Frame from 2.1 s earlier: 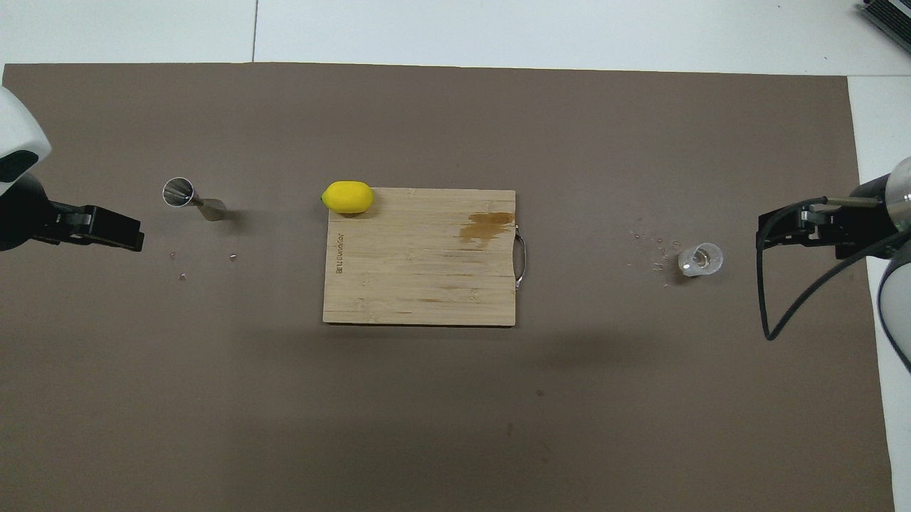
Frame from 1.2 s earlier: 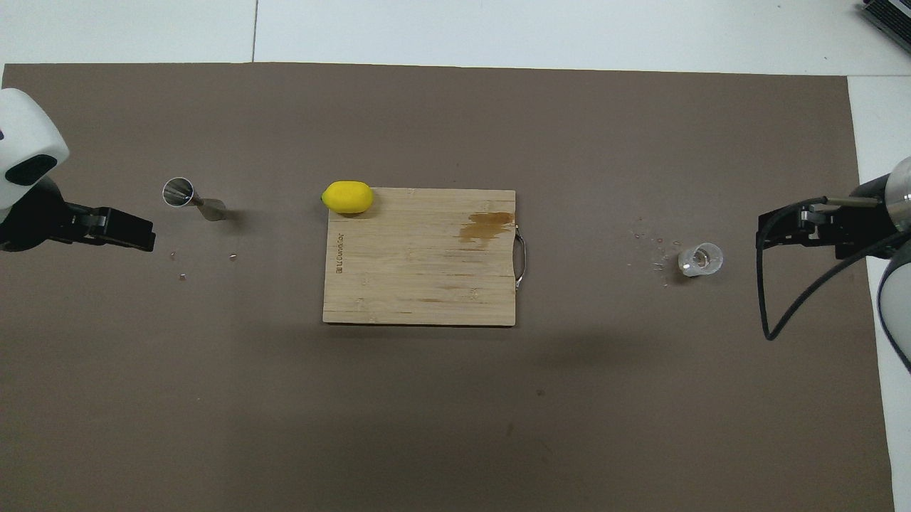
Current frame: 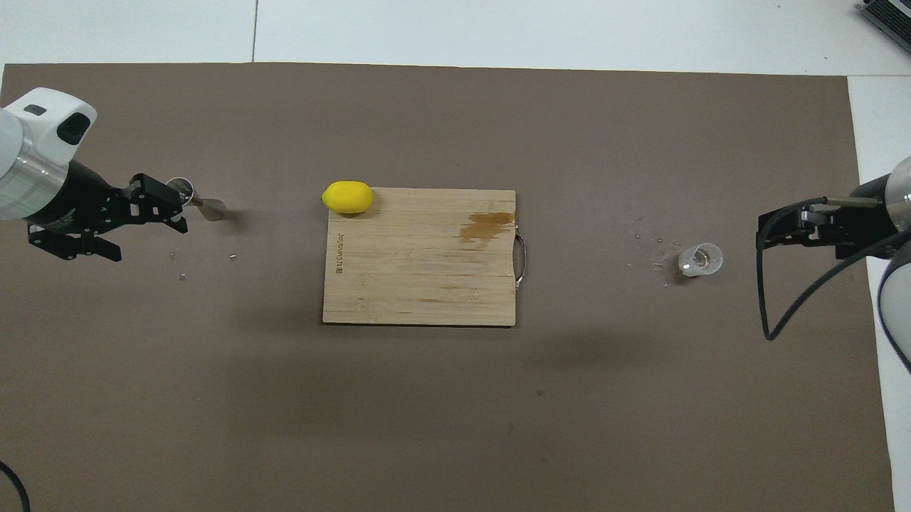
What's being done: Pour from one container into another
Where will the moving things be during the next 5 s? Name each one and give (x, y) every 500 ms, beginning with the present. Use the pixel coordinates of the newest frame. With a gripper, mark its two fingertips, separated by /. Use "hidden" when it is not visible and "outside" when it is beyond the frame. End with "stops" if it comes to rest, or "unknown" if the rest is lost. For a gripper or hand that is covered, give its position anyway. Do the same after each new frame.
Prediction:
steel jigger: (194, 199) (194, 199) (194, 199) (194, 199) (194, 199) (194, 199) (194, 199) (195, 199) (204, 199) (274, 183) (366, 177)
robot's left gripper: (167, 220)/(110, 254) (128, 182)/(104, 241) (138, 180)/(142, 239) (139, 179)/(152, 232) (146, 171)/(166, 217) (163, 173)/(183, 218) (173, 176)/(190, 216) (180, 183)/(190, 207) (195, 180)/(203, 205) (266, 163)/(272, 192) (370, 155)/(381, 183)

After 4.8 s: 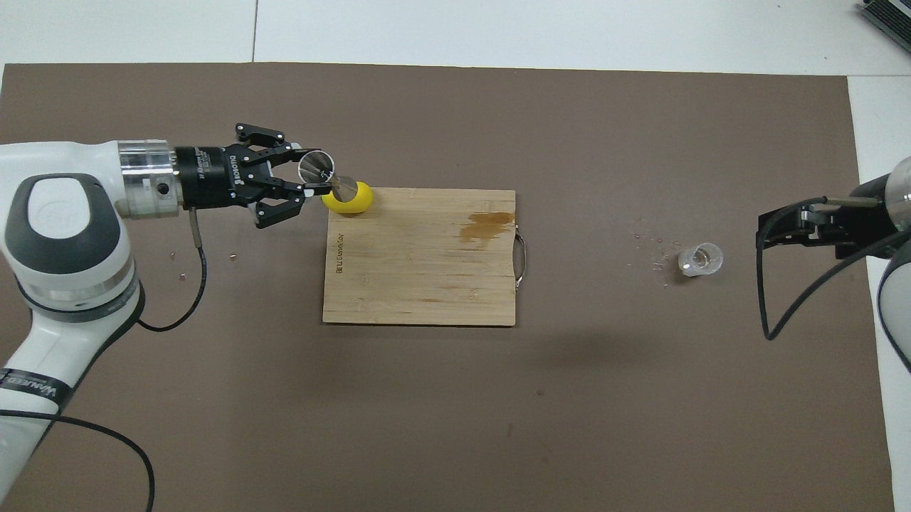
steel jigger: (327, 175) (408, 179) (463, 196) (473, 214) (482, 217) stops
robot's left gripper: (320, 154)/(328, 183) (419, 160)/(435, 186) (466, 193)/(485, 214) (464, 189)/(483, 210) (477, 199)/(495, 221) (476, 200)/(494, 222) (474, 203)/(493, 224) (464, 188)/(500, 229) (465, 167)/(502, 216) (382, 147)/(391, 210) (267, 133)/(262, 197)
robot's right gripper: (836, 249)/(760, 241) (836, 249)/(761, 241) (845, 254)/(770, 239) (836, 266)/(769, 226) (811, 254)/(776, 194) (796, 269)/(773, 212) (766, 264)/(750, 210) (742, 272)/(726, 223) (731, 277)/(716, 231) (715, 283)/(700, 237) (703, 287)/(688, 241)

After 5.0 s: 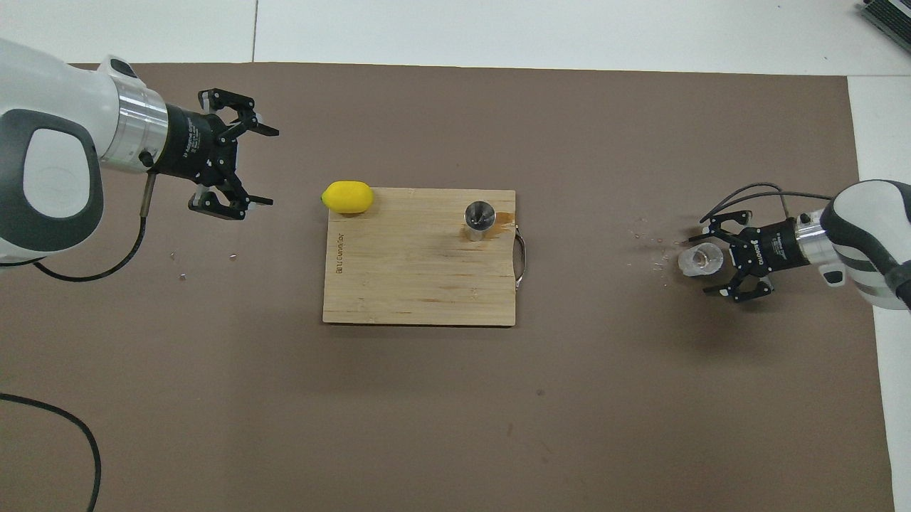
small clear glass: (700, 260) (701, 261) (702, 262) (675, 233) (641, 199) (597, 184) (523, 178) (508, 188) (502, 199) (496, 211) (492, 212)
robot's left gripper: (272, 134)/(268, 198) (223, 132)/(196, 189) (197, 143)/(144, 178) (171, 177)/(101, 184) (130, 226)/(48, 225) (111, 242)/(30, 244) (103, 244)/(20, 246) (94, 256)/(8, 257) (89, 252)/(4, 255) (97, 253)/(13, 255) (103, 252)/(20, 254)
robot's right gripper: (703, 287)/(689, 241) (694, 286)/(682, 242) (689, 277)/(682, 252) (681, 253)/(676, 226) (630, 222)/(628, 194) (566, 204)/(566, 175) (517, 201)/(517, 172) (511, 204)/(507, 175) (515, 214)/(508, 186) stops

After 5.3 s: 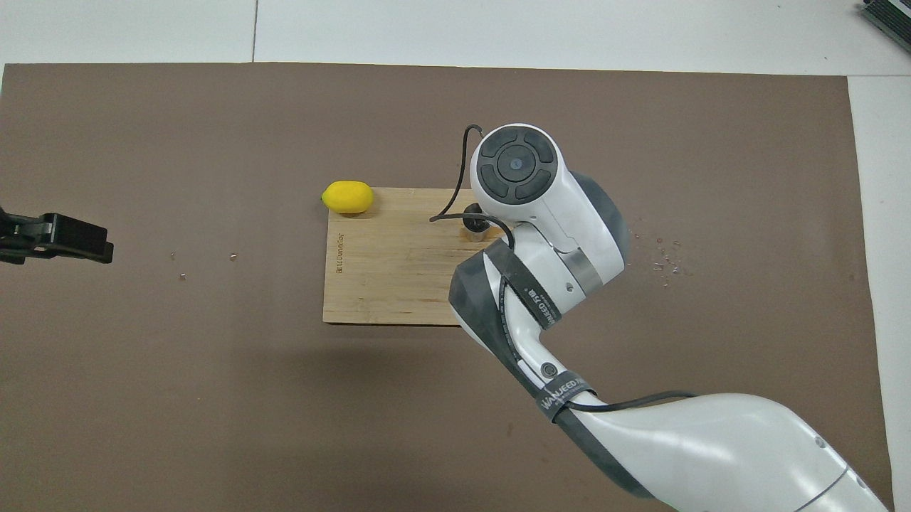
small clear glass: (490, 212) hidden hidden hidden hidden hidden hidden (521, 193) (553, 186) (606, 199) (640, 219)
robot's right gripper: (517, 218)/(504, 191) (520, 218)/(507, 191) (521, 219)/(508, 192) (522, 219)/(509, 193) (522, 219)/(509, 193) (521, 216)/(507, 189) (516, 220)/(504, 193) (532, 212)/(523, 183) (559, 205)/(552, 177) (596, 218)/(591, 191) (630, 239)/(626, 213)

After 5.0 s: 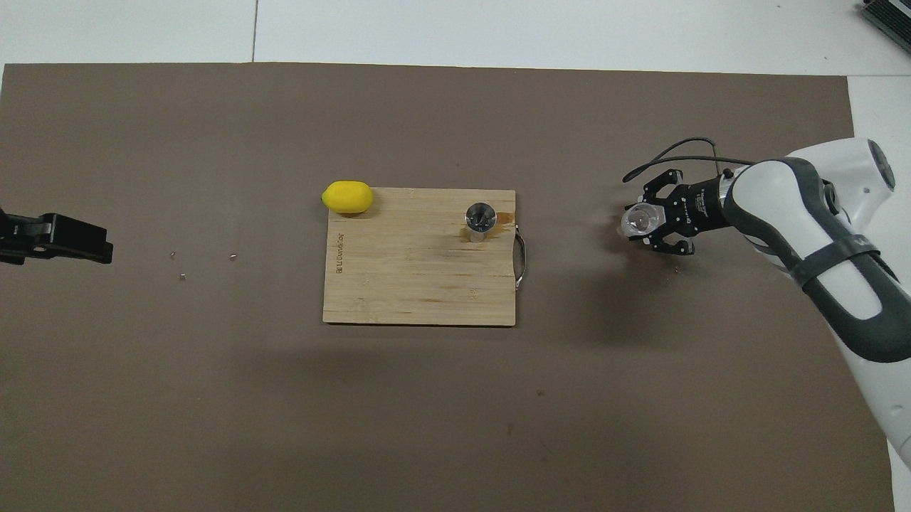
small clear glass: (642, 220) (667, 245) (687, 253) (708, 253) stops
robot's right gripper: (632, 241)/(627, 215) (654, 260)/(649, 235) (681, 267)/(676, 242) (712, 274)/(701, 229) (747, 268)/(707, 230) (734, 251)/(675, 234) (848, 223)/(769, 207) (830, 229)/(750, 218) (829, 229)/(749, 218) (828, 218)/(749, 209) (838, 228)/(760, 218)

